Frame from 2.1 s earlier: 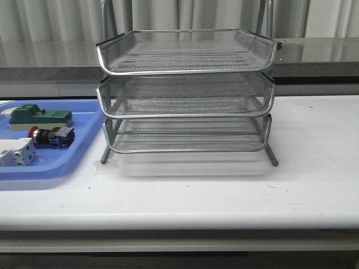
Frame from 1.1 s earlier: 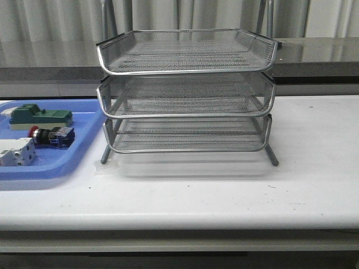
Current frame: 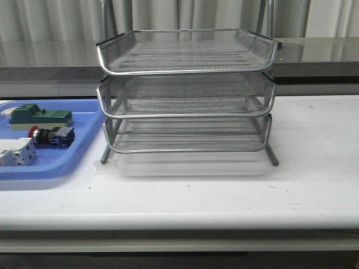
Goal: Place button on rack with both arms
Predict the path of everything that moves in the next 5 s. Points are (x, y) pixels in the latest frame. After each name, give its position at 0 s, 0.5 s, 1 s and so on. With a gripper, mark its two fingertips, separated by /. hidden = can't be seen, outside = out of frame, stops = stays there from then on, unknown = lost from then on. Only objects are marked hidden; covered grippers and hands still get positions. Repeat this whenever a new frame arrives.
silver wire mesh tray: (186, 95) (186, 95) (186, 95) (186, 95) (186, 95) (186, 94) (186, 97) (186, 109) (186, 121) stops
robot's right gripper: outside outside (295, 78)/(312, 101) (266, 95)/(280, 114) (248, 98)/(260, 116) (246, 112)/(251, 121) (244, 115)/(249, 123) (254, 147)/(260, 156) (269, 158)/(276, 170) (266, 156)/(290, 185) (297, 149)/(328, 176)

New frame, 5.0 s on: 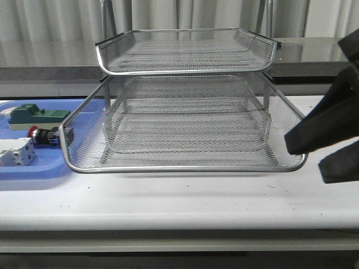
robot's left gripper: outside outside outside outside outside outside outside outside outside outside/(10, 76) (38, 100)/(43, 112)
robot's right gripper: (297, 149)/(328, 176) outside outside outside stops

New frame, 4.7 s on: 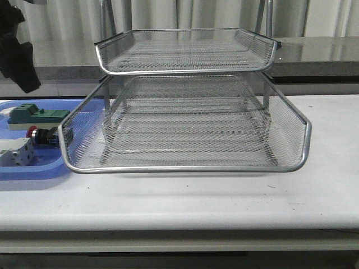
red-capped push button: (52, 137) (52, 137) (52, 137) (52, 137) (52, 137) (51, 132) (45, 87) (26, 44) (42, 37) (99, 70) (157, 104)
robot's left gripper: (16, 75)/(28, 88) (44, 110)/(47, 123) (52, 112)/(54, 127) (54, 115)/(56, 130) (57, 133)/(58, 148) (58, 135)/(58, 143) (54, 90)/(57, 95) (29, 45)/(32, 51) (69, 15)/(68, 20) (181, 79)/(182, 88) (189, 95)/(192, 108)

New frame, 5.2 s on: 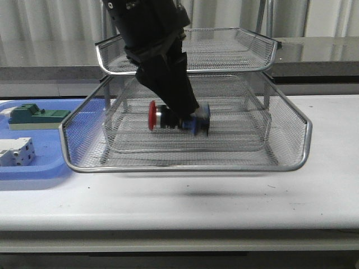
robot's left gripper: (188, 94)/(193, 110) (186, 91)/(190, 108) (123, 23)/(129, 34) outside outside outside outside outside stops
robot's right gripper: outside outside outside outside outside outside outside outside outside (294, 105)/(294, 105) (231, 194)/(231, 194)

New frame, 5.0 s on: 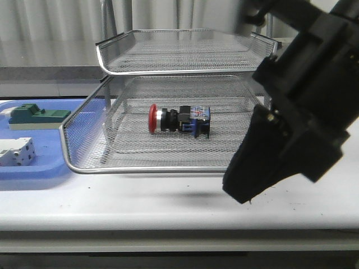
red-capped push button: (179, 120) (179, 120) (181, 102) (182, 93) stops
silver wire mesh tray: (186, 123) (186, 123) (187, 107) (186, 99) stops
robot's right gripper: (231, 194)/(231, 194) (215, 205)/(215, 205) (210, 168)/(210, 168) (220, 141)/(220, 141) (234, 111)/(234, 111) outside outside outside outside outside outside

